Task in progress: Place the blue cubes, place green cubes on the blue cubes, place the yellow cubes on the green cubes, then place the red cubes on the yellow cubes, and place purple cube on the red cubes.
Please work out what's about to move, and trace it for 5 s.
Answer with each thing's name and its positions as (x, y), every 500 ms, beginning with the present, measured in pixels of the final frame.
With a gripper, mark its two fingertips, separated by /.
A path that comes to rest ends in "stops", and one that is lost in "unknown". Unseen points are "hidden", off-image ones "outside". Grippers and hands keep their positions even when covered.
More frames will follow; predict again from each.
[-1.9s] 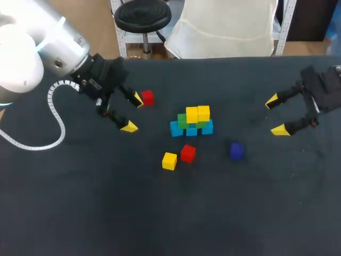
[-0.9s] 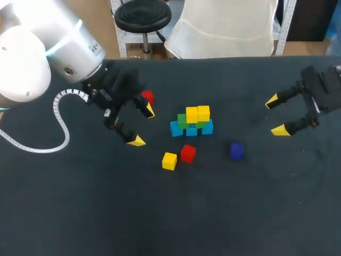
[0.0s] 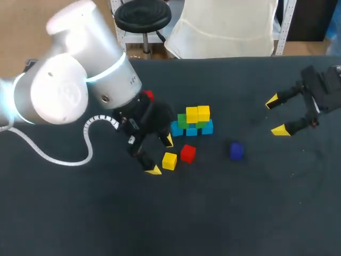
yellow cube: (169, 161) (169, 161) (170, 162) (170, 163) (172, 152) (171, 133) (173, 121) (177, 115) (180, 114) stops
robot's left gripper: (169, 146)/(158, 172) (172, 148)/(161, 173) (168, 155)/(163, 168) (170, 157)/(167, 166) (173, 146)/(172, 155) (168, 128)/(168, 137) (172, 113)/(172, 122) (175, 109)/(175, 117) (179, 109)/(178, 117) stops

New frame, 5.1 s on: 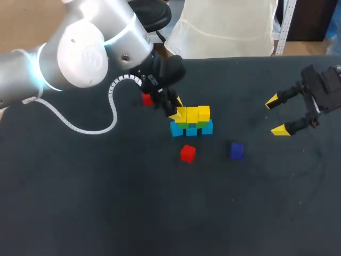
red cube: (148, 98) (148, 98) (148, 98) (148, 98) (148, 98) (148, 98) (148, 98) (151, 94) (156, 91) (167, 94) (179, 102)
robot's left gripper: (180, 108)/(179, 117) (179, 99)/(178, 121) (155, 83)/(156, 107) (140, 75)/(146, 97) (146, 78)/(150, 99) (140, 82)/(145, 101) (143, 88)/(147, 105) (145, 92)/(146, 98) (152, 87)/(153, 93) (163, 87)/(164, 95) (176, 98)/(176, 106)

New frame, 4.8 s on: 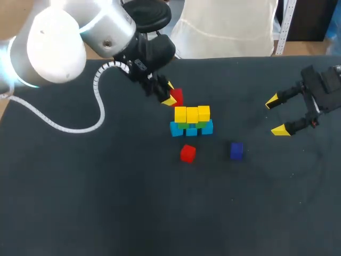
red cube: (176, 98) (183, 106) (186, 106) stops
robot's left gripper: (172, 93)/(172, 101) (179, 103)/(180, 111) (183, 102)/(184, 110) (183, 100)/(183, 108) (183, 100)/(184, 108) (183, 100)/(183, 111) (186, 90)/(185, 114) (157, 95)/(157, 120) (141, 105)/(139, 133) stops
robot's right gripper: (273, 131)/(268, 107) (273, 131)/(268, 107) (273, 131)/(268, 107) (273, 131)/(268, 107) (273, 131)/(268, 107) (273, 131)/(268, 107) (273, 131)/(268, 107) (273, 131)/(268, 107) (273, 131)/(268, 107) (273, 132)/(267, 107) (238, 148)/(233, 121)

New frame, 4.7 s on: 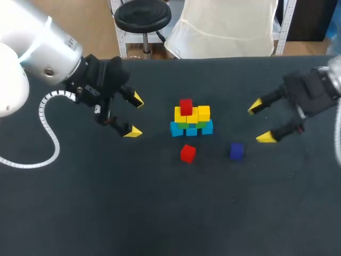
red cube: (188, 154) (188, 154) (188, 154) (188, 154) (188, 154) (188, 154) (188, 153) (194, 148) (206, 135) (216, 109) (210, 101)
robot's right gripper: (259, 138)/(252, 112) (228, 153)/(227, 126) (204, 163)/(212, 136) (193, 165)/(202, 140) (188, 166)/(197, 143) (187, 168)/(196, 145) (190, 158)/(194, 148) (193, 157)/(196, 149) (210, 137)/(210, 128) (221, 111)/(220, 101) (214, 103)/(212, 94)

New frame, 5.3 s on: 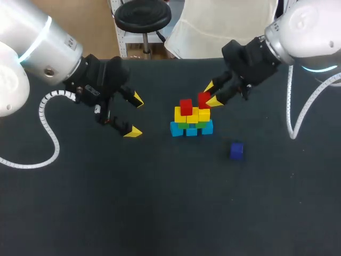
red cube: (204, 100) (201, 103) (199, 105) stops
robot's right gripper: (208, 103)/(207, 95) (205, 107)/(203, 99) (203, 107)/(202, 99) (203, 107)/(201, 99) (202, 108)/(200, 100) (202, 108)/(200, 100) (202, 108)/(200, 100) (203, 110)/(200, 96) (218, 111)/(213, 88) (233, 132)/(232, 109) (239, 158)/(241, 133)

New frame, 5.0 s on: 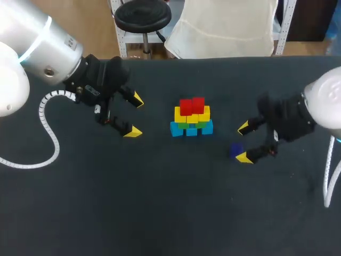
purple cube: (237, 151) (237, 151) (237, 151) (237, 151) (235, 141) (230, 109) (211, 90) (197, 94) (192, 96) stops
robot's right gripper: (239, 158)/(241, 133) (242, 165)/(244, 141) (242, 164)/(243, 141) (239, 159)/(240, 144) (238, 148)/(238, 140) (235, 109)/(233, 100) (214, 93)/(213, 84) (199, 97)/(197, 89) (195, 99)/(194, 91) stops

